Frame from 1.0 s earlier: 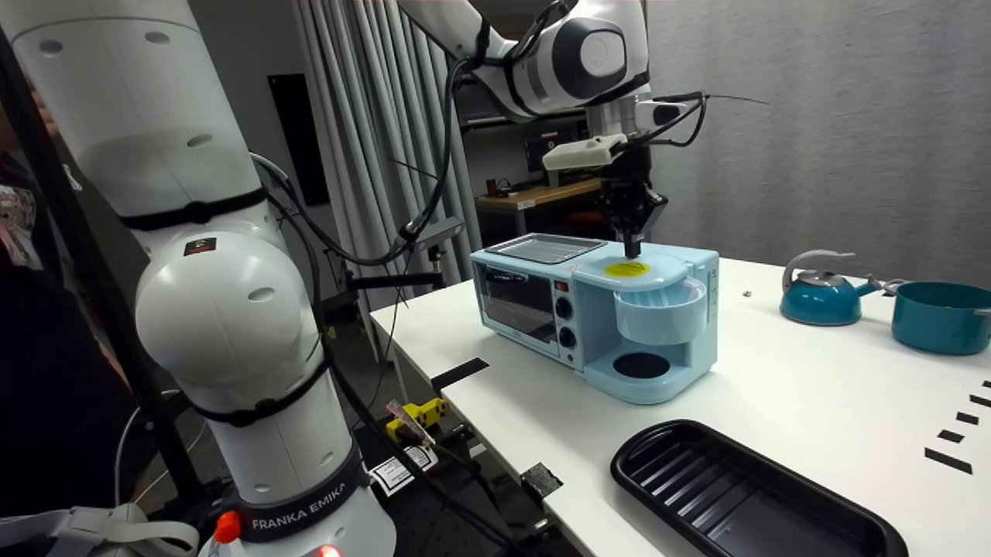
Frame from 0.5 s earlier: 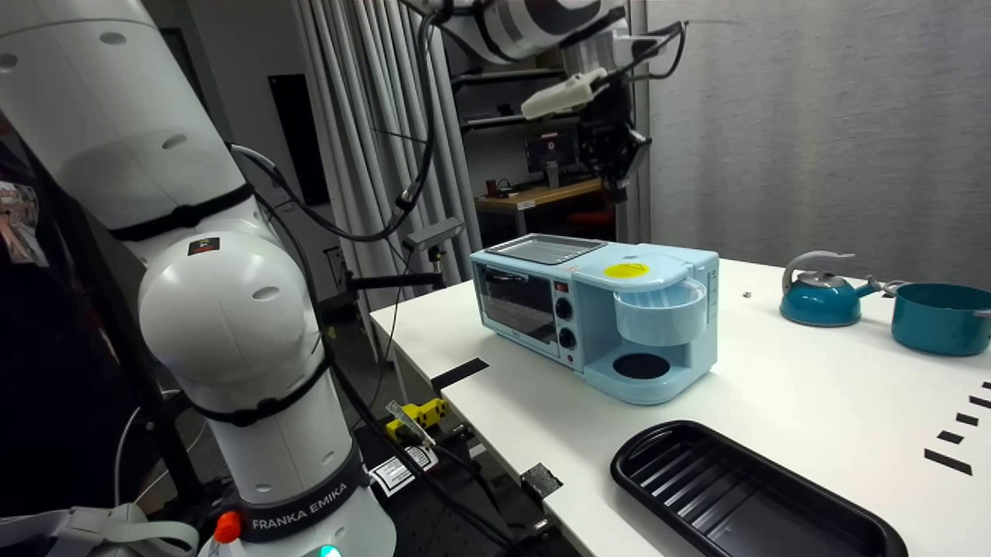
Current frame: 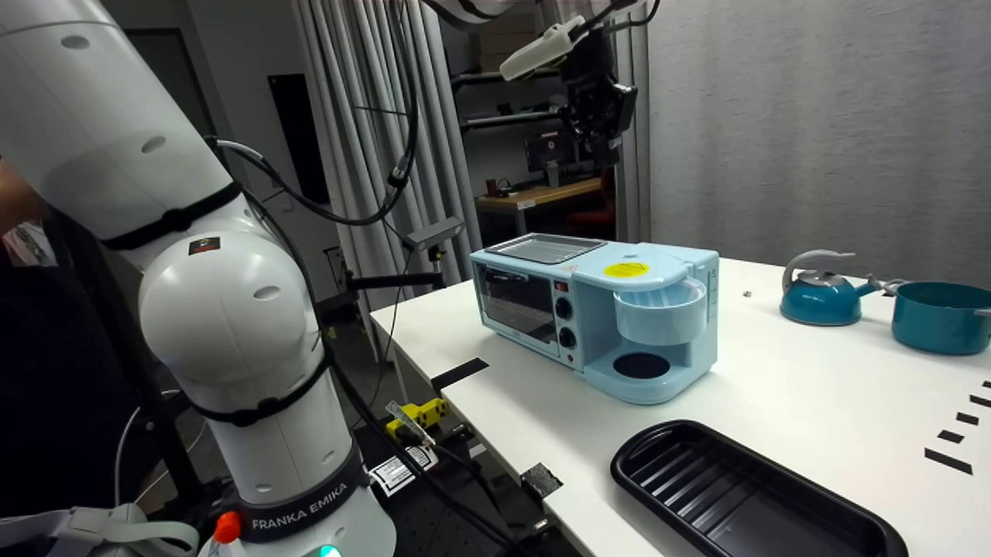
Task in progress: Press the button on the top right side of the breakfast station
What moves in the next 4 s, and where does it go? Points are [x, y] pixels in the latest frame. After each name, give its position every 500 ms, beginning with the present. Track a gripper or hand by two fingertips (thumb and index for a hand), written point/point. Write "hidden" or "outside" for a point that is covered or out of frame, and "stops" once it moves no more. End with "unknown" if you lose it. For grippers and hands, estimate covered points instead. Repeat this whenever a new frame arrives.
human operator hand: outside [41, 202]/[58, 228] [34, 190]/[46, 206] [26, 195]/[35, 211] [30, 210]/[45, 218] [25, 201]/[40, 214] [20, 194]/[28, 201] [16, 199]/[30, 200] [18, 215]/[40, 213]
gripper: [615, 163]/[603, 164] [616, 165]/[603, 167] [637, 147]/[599, 154] [639, 135]/[596, 146] [635, 132]/[592, 144] [635, 133]/[592, 145] [644, 130]/[602, 144] [664, 120]/[624, 139] [671, 122]/[633, 139]

